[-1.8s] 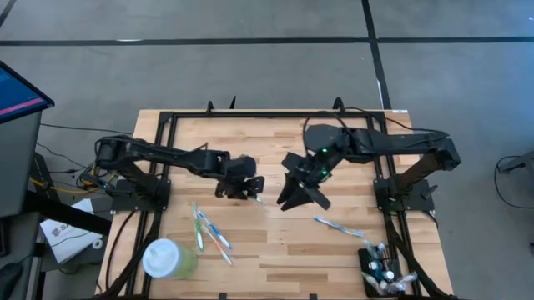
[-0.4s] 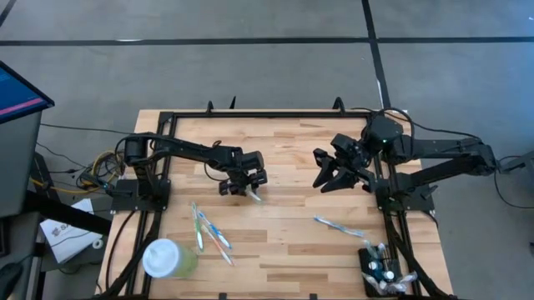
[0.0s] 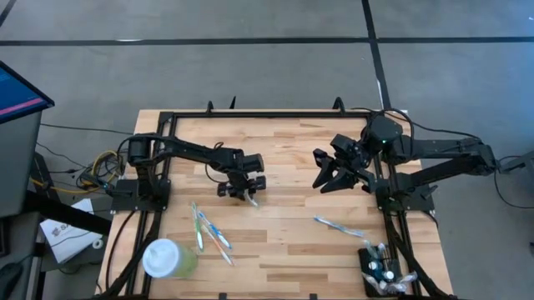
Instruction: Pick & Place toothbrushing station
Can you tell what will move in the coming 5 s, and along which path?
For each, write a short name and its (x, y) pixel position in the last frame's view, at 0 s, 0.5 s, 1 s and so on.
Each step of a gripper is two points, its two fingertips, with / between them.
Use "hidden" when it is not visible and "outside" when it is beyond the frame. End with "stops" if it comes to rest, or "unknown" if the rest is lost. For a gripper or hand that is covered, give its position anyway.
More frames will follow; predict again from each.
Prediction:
green and white toothbrush: (245, 193) hidden (244, 195) (244, 195) (244, 195) (240, 205) (237, 209) (236, 209) (236, 210) (241, 207) (251, 203)
robot's left gripper: (245, 201)/(251, 200) (237, 211)/(244, 212) (254, 194)/(259, 193) (257, 201)/(257, 201) (252, 201)/(253, 201) (241, 213)/(241, 213) (236, 212)/(237, 212) (228, 207)/(241, 210) (225, 215)/(238, 218) (231, 216)/(232, 216) (245, 215)/(245, 215)

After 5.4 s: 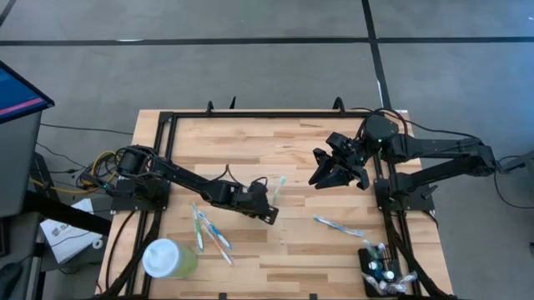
green and white toothbrush: (275, 197) (289, 187) (281, 176) (269, 193) (276, 203) (285, 210) (288, 207) (289, 205) stops
robot's left gripper: (270, 212)/(271, 212) (288, 202)/(288, 202) (275, 189)/(275, 189) (264, 201)/(264, 202) (264, 211)/(264, 211) (273, 214)/(273, 214) (275, 210)/(275, 210) stops
robot's right gripper: (315, 187)/(309, 184) (316, 176)/(310, 173) (322, 158)/(316, 159) (324, 187)/(324, 188) (307, 190)/(312, 192) (304, 202)/(309, 203) (299, 208)/(305, 209) (295, 206)/(299, 207) (294, 206)/(299, 207) (290, 203)/(295, 204) (291, 204)/(294, 204)

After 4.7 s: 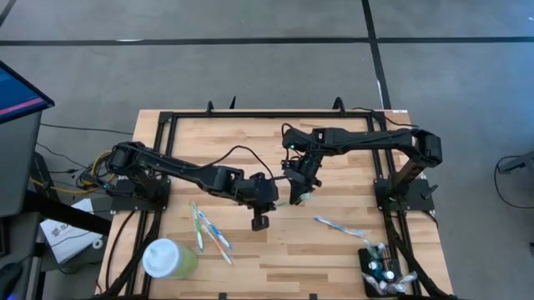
green and white toothbrush: (289, 203) (289, 201) (289, 200) (294, 200) (317, 193) (341, 186) (365, 207) (388, 236) (394, 250) (386, 253) (386, 250)
robot's left gripper: (275, 207)/(275, 207) (275, 206)/(275, 207) (275, 206)/(275, 208) (273, 203)/(275, 211) (269, 187)/(273, 197) (262, 185)/(267, 194) (261, 188)/(265, 197) stops
robot's right gripper: (291, 204)/(296, 205) (291, 202)/(293, 203) (292, 202)/(293, 202) (298, 202)/(298, 202) (326, 195)/(326, 195) (348, 187)/(349, 187) (370, 214)/(371, 214) (404, 242)/(405, 241) (408, 260)/(409, 258) (396, 265)/(397, 264) (399, 263)/(400, 262)

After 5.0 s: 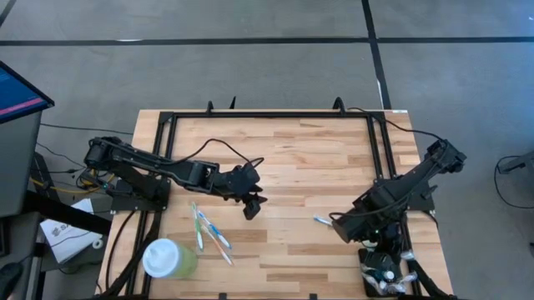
green and white toothbrush: (386, 250) (372, 217) (343, 191) (319, 192) (305, 189) (300, 189) (301, 189) (302, 187) (304, 182) (305, 177) (305, 172)
robot's left gripper: (262, 191)/(267, 199) (267, 190)/(271, 198) (286, 177)/(288, 187) (285, 171)/(286, 183) (285, 184)/(284, 198) (286, 183)/(286, 196) (286, 183)/(287, 194) (286, 191)/(286, 192) (287, 198)/(287, 199) (291, 198)/(291, 199) (301, 181)/(301, 182)
robot's right gripper: (399, 263)/(400, 262) (381, 224)/(382, 223) (348, 198)/(348, 197) (323, 201)/(324, 200) (305, 194)/(306, 194) (306, 194)/(306, 194) (307, 194)/(307, 194) (306, 193)/(307, 193) (295, 181)/(295, 181) (297, 131)/(289, 133) (336, 105)/(323, 97)

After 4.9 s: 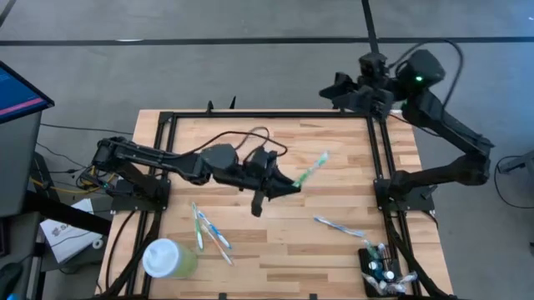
green and white toothbrush: (307, 173) (299, 167) (293, 163) (294, 161) (294, 139) (298, 122) (310, 110) (313, 114) (312, 114) (319, 119) (346, 135)
robot's left gripper: (301, 187)/(301, 188) (289, 169)/(289, 170) (293, 185)/(292, 185) (294, 176)/(293, 177) (291, 154)/(290, 155) (305, 139)/(303, 140) (309, 128)/(308, 129) (311, 131)/(310, 131) (311, 131)/(310, 131) (316, 129)/(312, 132) (310, 128)/(304, 136)
robot's right gripper: (330, 101)/(319, 95) (333, 128)/(318, 116) (319, 143)/(301, 131) (324, 154)/(303, 144) (316, 129)/(297, 119) (332, 110)/(313, 101) (325, 99)/(314, 94) (323, 104)/(312, 99) (318, 102)/(316, 101) (319, 106)/(319, 105) (347, 118)/(346, 118)

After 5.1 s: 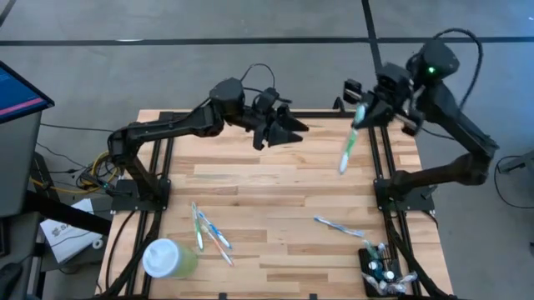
green and white toothbrush: (352, 138) (369, 169) (377, 192) (383, 202) (388, 220) (386, 234) (378, 243) (376, 246) (374, 249) (373, 253) (371, 254)
robot's left gripper: (309, 131)/(303, 140) (312, 157)/(310, 165) (315, 155)/(316, 161) (313, 158)/(315, 162) (313, 159)/(315, 163) (312, 161)/(315, 165) (312, 163)/(315, 167) stops
robot's right gripper: (353, 128)/(352, 127) (368, 163)/(368, 163) (381, 192)/(381, 192) (388, 199)/(387, 199) (385, 210)/(385, 209) (389, 232)/(389, 232) (377, 237)/(377, 237) (375, 242)/(375, 242) (373, 241)/(372, 241) (373, 248)/(373, 248) (368, 246)/(368, 245)

